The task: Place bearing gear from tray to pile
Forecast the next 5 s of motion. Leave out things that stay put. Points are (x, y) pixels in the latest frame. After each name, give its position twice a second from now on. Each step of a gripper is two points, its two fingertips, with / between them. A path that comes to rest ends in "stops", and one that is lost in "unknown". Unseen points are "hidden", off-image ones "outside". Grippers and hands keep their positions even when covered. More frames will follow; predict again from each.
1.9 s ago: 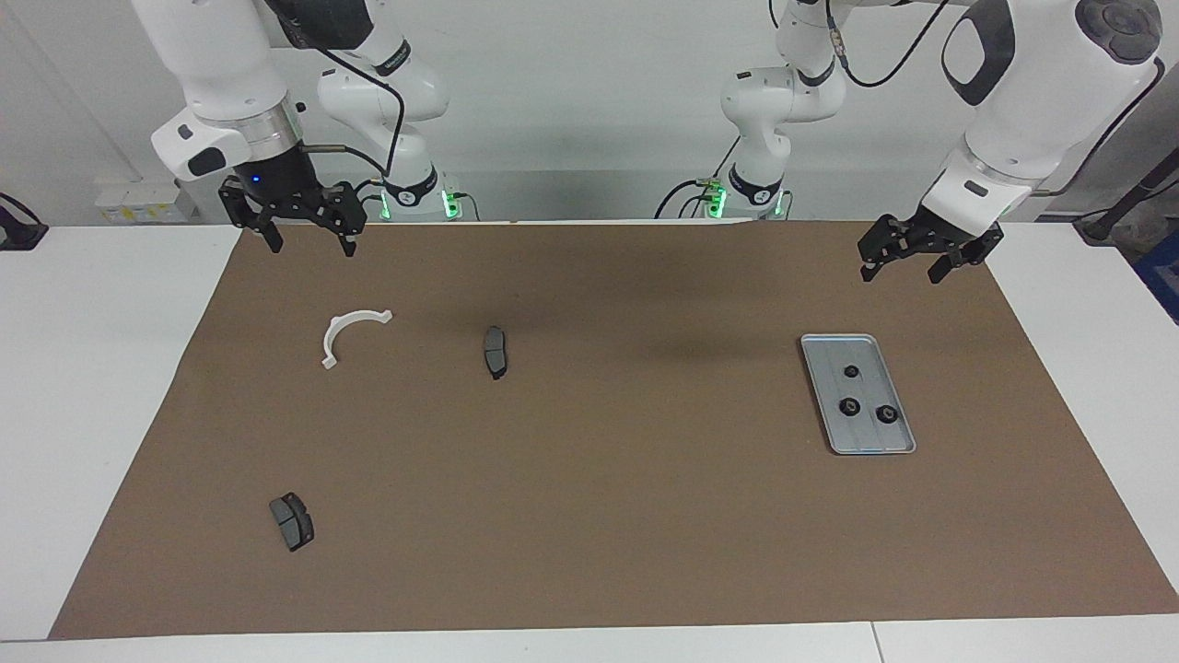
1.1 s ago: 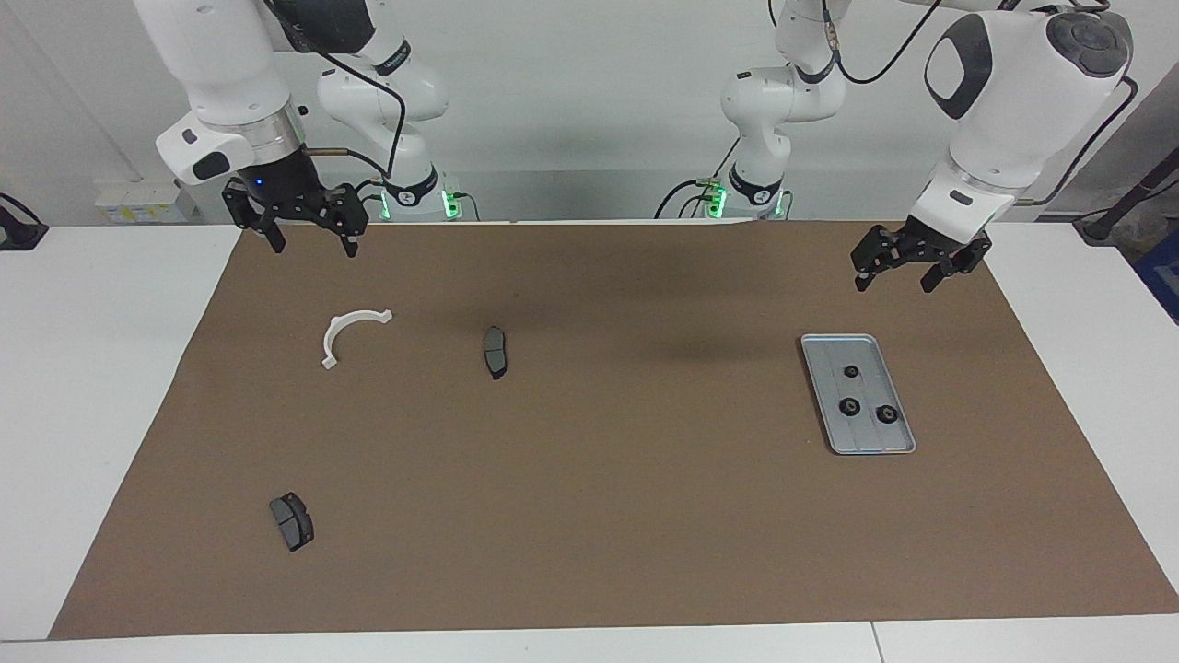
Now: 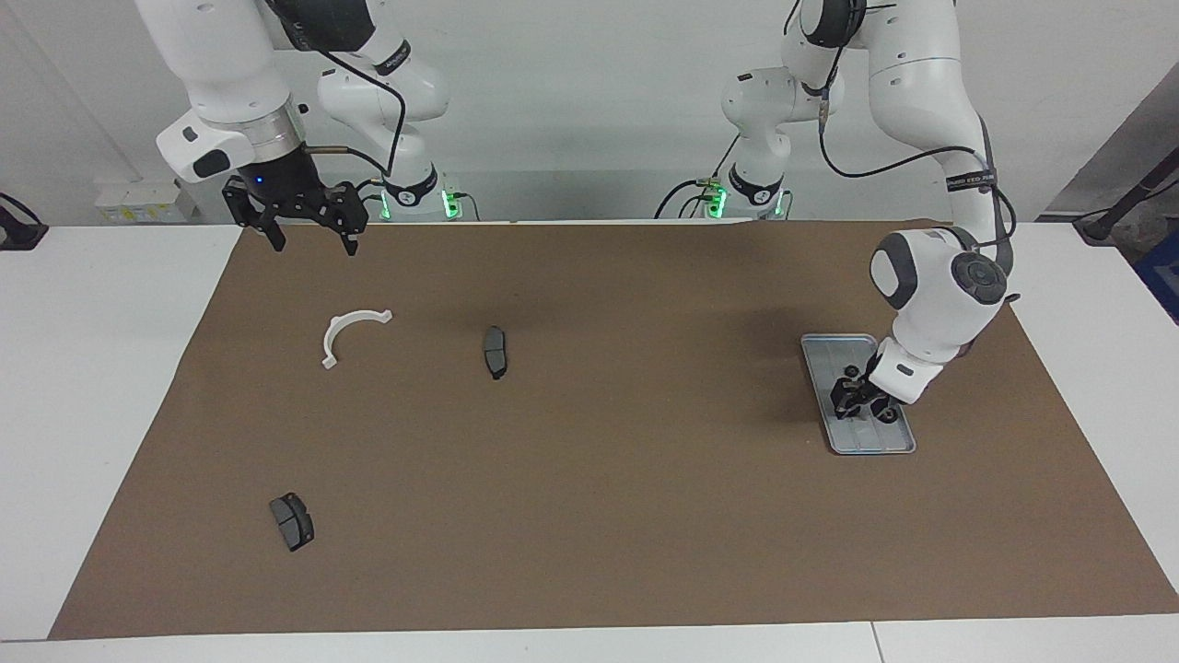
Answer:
black bearing gear: (849, 407) (849, 407) (849, 407) (848, 407) (686, 385) (618, 374) stops
robot's left gripper: (842, 417)/(876, 414) (836, 412)/(866, 409) (843, 412)/(860, 410) (768, 427)/(787, 424) (622, 387)/(640, 384) (606, 373)/(624, 372) (657, 398)/(704, 388) (792, 407)/(841, 400) (823, 386)/(868, 383) (837, 386)/(874, 384) (837, 378)/(865, 376)
robot's right gripper: (281, 244)/(349, 249) (281, 245)/(349, 249) (282, 245)/(349, 249) (280, 245)/(347, 249) (273, 245)/(339, 251) (295, 259)/(359, 262) (391, 292)/(453, 288) (521, 335)/(577, 328) (586, 368)/(636, 363) (594, 383)/(642, 379) (599, 381)/(635, 378)

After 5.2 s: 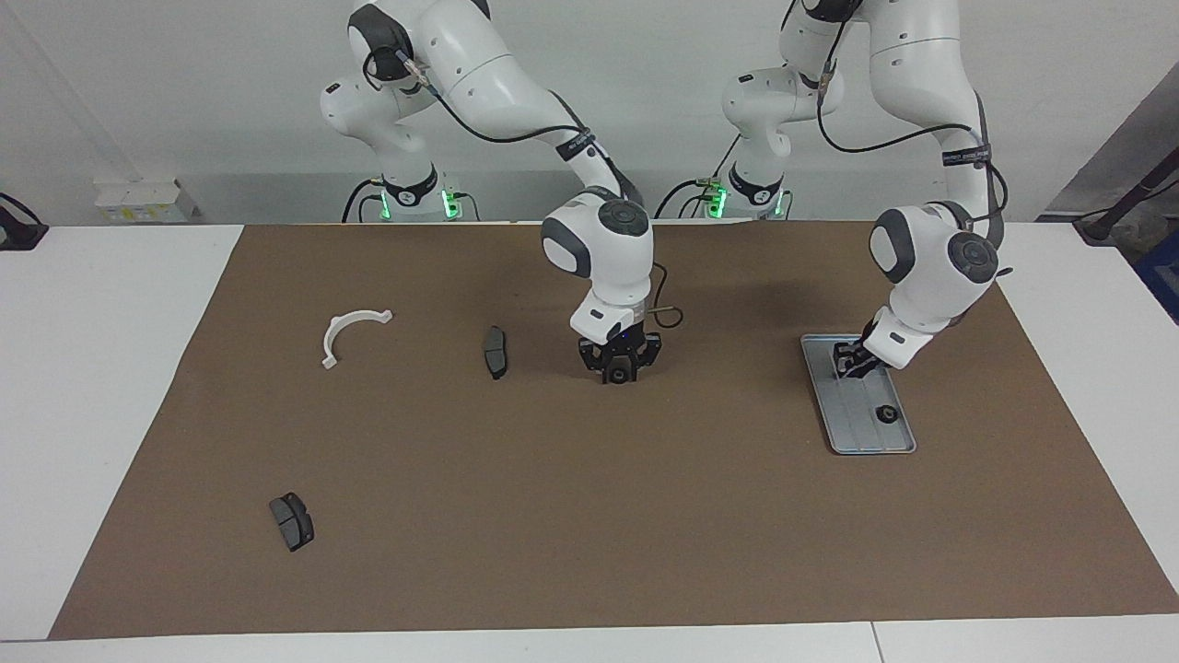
black bearing gear: (619, 376) (606, 379) (513, 388) (424, 394) (344, 402) (327, 413) stops
small black bearing gear: (851, 370) (849, 370) (792, 379) (695, 367) (642, 355) stops
black bearing gear: (886, 414) (886, 414) (886, 414) (886, 414) (886, 414) (886, 414) (886, 414) (886, 414) (885, 414) (882, 416) (837, 421)
robot's left gripper: (842, 376)/(862, 375) (846, 375)/(858, 375) (774, 387)/(787, 386) (653, 362)/(665, 360) (630, 359)/(667, 353) (740, 395)/(782, 386) (862, 402)/(900, 392) (877, 416)/(911, 406) (874, 428)/(905, 418) (880, 428)/(895, 423) (842, 434)/(858, 430)
robot's right gripper: (604, 381)/(632, 379) (598, 383)/(616, 383) (482, 391)/(502, 393) (385, 401)/(405, 401) (310, 406)/(331, 406) (308, 415)/(339, 415) (370, 397)/(425, 395) (513, 355)/(565, 356) (583, 351)/(633, 352) (618, 358)/(658, 357) (628, 365)/(652, 364)

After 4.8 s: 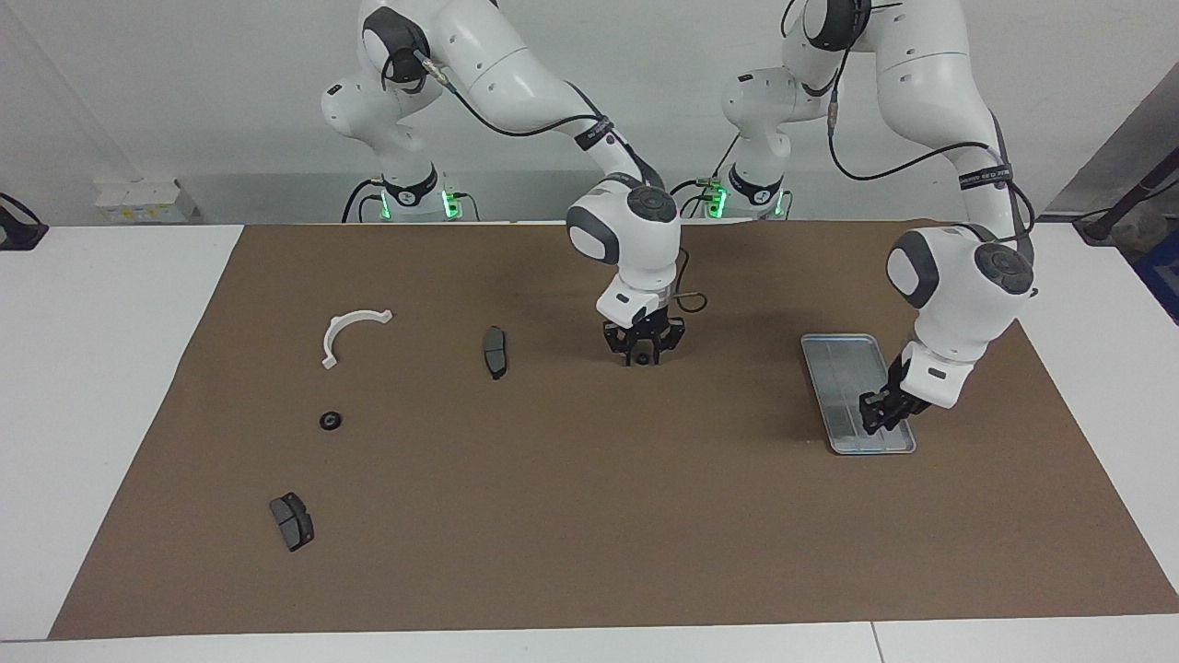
small black bearing gear: (643, 357) (643, 357) (642, 357) (501, 348) (430, 356) stops
black bearing gear: (875, 422) (757, 420) (740, 418) (679, 390) (670, 387) stops
robot's left gripper: (873, 431)/(889, 427) (743, 427)/(759, 422) (705, 415)/(721, 411) (660, 391)/(680, 389) (678, 387)/(722, 379) (807, 343)/(854, 335) (854, 283)/(906, 276) (850, 282)/(909, 276) stops
robot's right gripper: (628, 364)/(654, 362) (631, 363)/(643, 363) (573, 363)/(585, 363) (463, 350)/(476, 351) (413, 360)/(428, 359) (398, 360)/(449, 359) (494, 359)/(545, 358) (580, 367)/(631, 368) (619, 382)/(669, 383) (639, 382)/(685, 380) (650, 389)/(676, 388)

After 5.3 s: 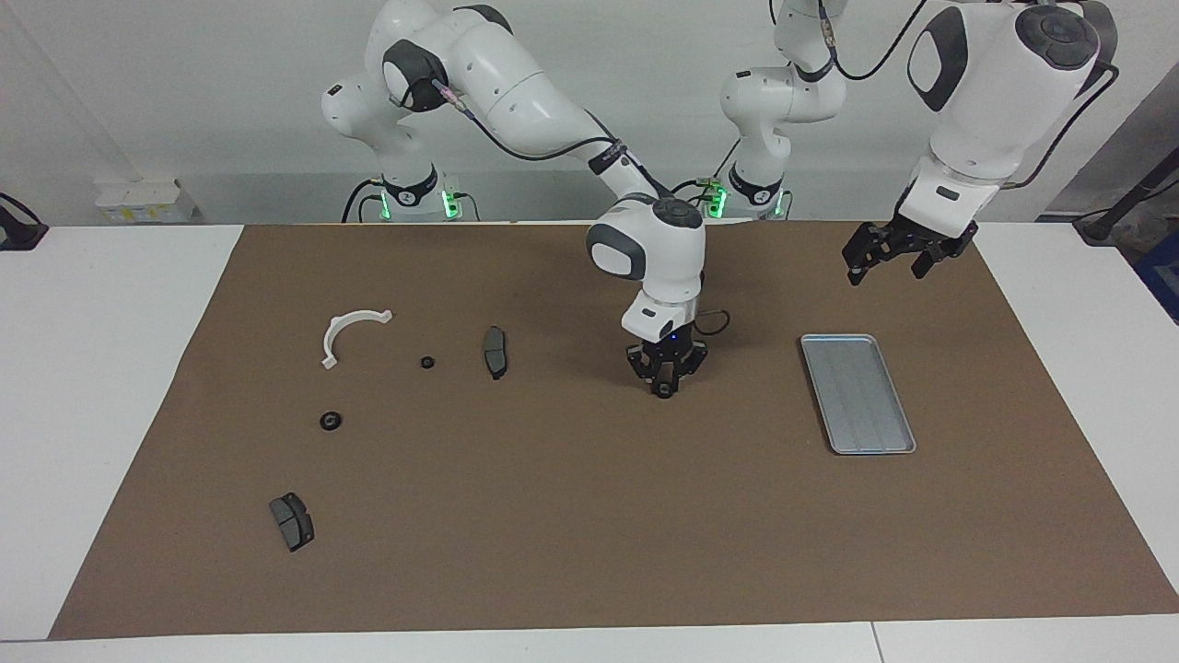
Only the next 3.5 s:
black bearing gear: (663, 389) (630, 405) (573, 398) (456, 401) (398, 415) stops
robot's right gripper: (653, 394)/(671, 393) (614, 406)/(633, 406) (487, 387)/(507, 388) (395, 405)/(415, 405) (364, 417)/(404, 417) (316, 367)/(377, 373) (269, 268)/(334, 278) (245, 248)/(314, 254)

